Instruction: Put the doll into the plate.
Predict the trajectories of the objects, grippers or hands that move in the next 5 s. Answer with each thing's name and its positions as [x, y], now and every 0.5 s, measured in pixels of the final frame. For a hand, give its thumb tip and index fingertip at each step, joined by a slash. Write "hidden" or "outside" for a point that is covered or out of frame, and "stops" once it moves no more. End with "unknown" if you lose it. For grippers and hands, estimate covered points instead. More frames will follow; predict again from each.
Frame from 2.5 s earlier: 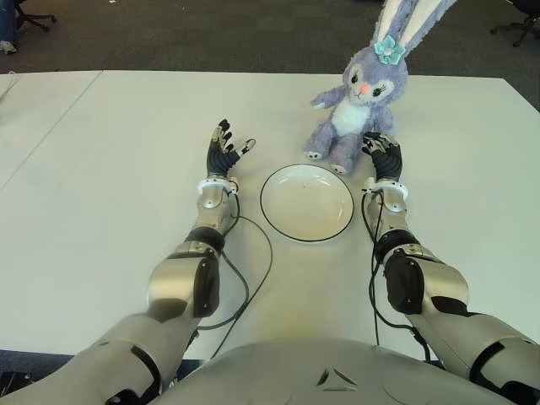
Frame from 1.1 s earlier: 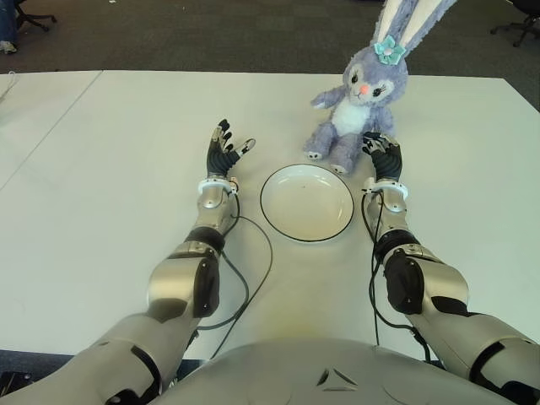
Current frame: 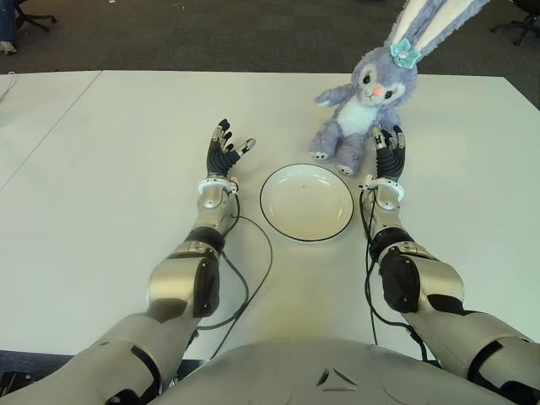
purple plush rabbit doll: [374, 99] [387, 98] [393, 100] [392, 102] [390, 102] [390, 101] [390, 100] [390, 100] stops
right robot hand: [375, 128]/[396, 127] [370, 123]/[389, 124] [364, 120]/[382, 122] [360, 118]/[381, 125] [358, 118]/[381, 127] [356, 119]/[380, 125] [354, 119]/[379, 124] [351, 121]/[377, 123] [356, 118]/[383, 118] [367, 110]/[395, 108] [374, 99]/[403, 96]

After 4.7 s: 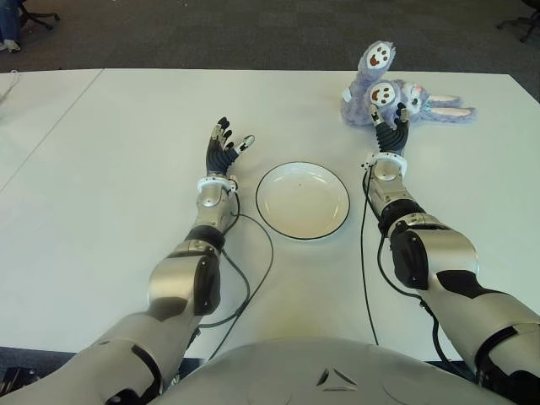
right robot hand: [372, 106]/[401, 104] [375, 94]/[405, 90] [374, 94]/[404, 89] [380, 89]/[410, 82] [386, 84]/[417, 76] [392, 79]/[423, 70] [389, 80]/[419, 72] [386, 80]/[416, 73] [357, 89]/[384, 85] [339, 95]/[365, 88] [334, 99]/[360, 89]

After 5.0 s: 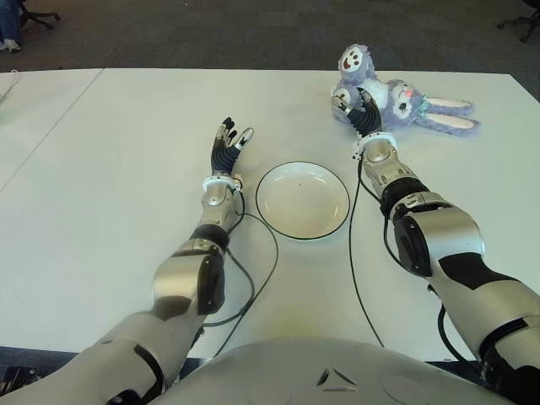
purple plush rabbit doll: [386, 100] [386, 100] [386, 101] [386, 101] [386, 97] [386, 94] [387, 74] [387, 54] [387, 43] [382, 36] [371, 28]
right robot hand: [334, 99]/[360, 89] [343, 101]/[365, 89] [352, 104]/[369, 89] [361, 104]/[374, 89] [370, 97]/[384, 84] [380, 91]/[395, 79] [397, 58]/[414, 42] [413, 21]/[430, 9] [419, 2]/[434, 0] [417, 0]/[431, 0] [412, 0]/[423, 0]

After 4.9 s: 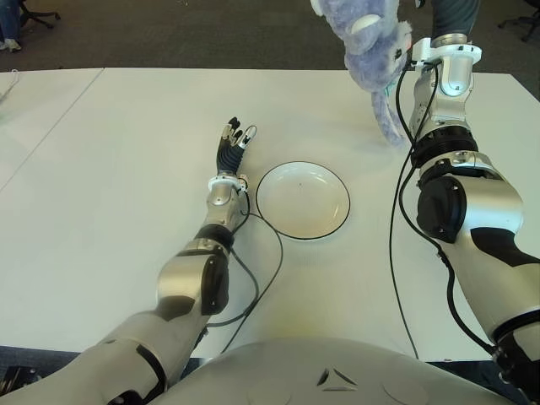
purple plush rabbit doll: [372, 30] [354, 31] [296, 74] [287, 111] [289, 133] [289, 143] [292, 150] [294, 149] [305, 149] [322, 168] [312, 161]
right robot hand: [415, 0]/[426, 0] [392, 7]/[405, 1] [345, 45]/[366, 12] [329, 97]/[340, 58] [323, 134]/[330, 99] [321, 149]/[327, 117] [318, 163]/[324, 133] [321, 164]/[329, 134] [352, 166]/[362, 133] [377, 194]/[389, 158] [361, 201]/[371, 160]

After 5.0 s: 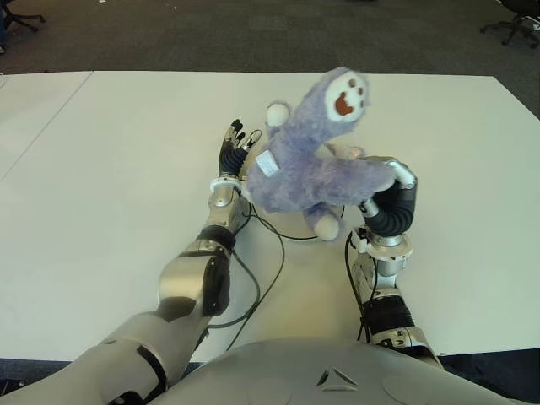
purple plush rabbit doll: [312, 161] [293, 192] [295, 194] [295, 194] [292, 189] [291, 187] [291, 186] [291, 184] [295, 179] stops
right robot hand: [361, 201]/[371, 160] [316, 208]/[319, 174] [325, 236]/[312, 191] [332, 259]/[308, 205] [329, 263]/[314, 206] [328, 258]/[315, 203] [330, 251]/[315, 199] [342, 223]/[323, 175] [397, 112]/[365, 70] [480, 95]/[420, 37] [493, 86]/[426, 39]

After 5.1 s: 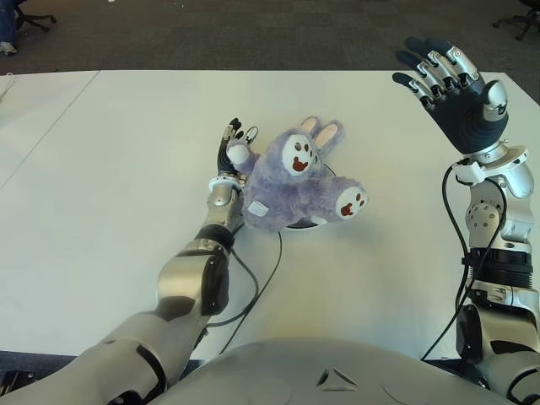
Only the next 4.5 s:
right robot hand: [495, 84]/[427, 40] [458, 95]/[428, 42] [409, 115]/[414, 87] [382, 124]/[402, 118] [370, 129]/[395, 121] [352, 138]/[380, 121] [334, 146]/[365, 123] [325, 150]/[356, 123] [331, 147]/[362, 122] [332, 147]/[364, 121]

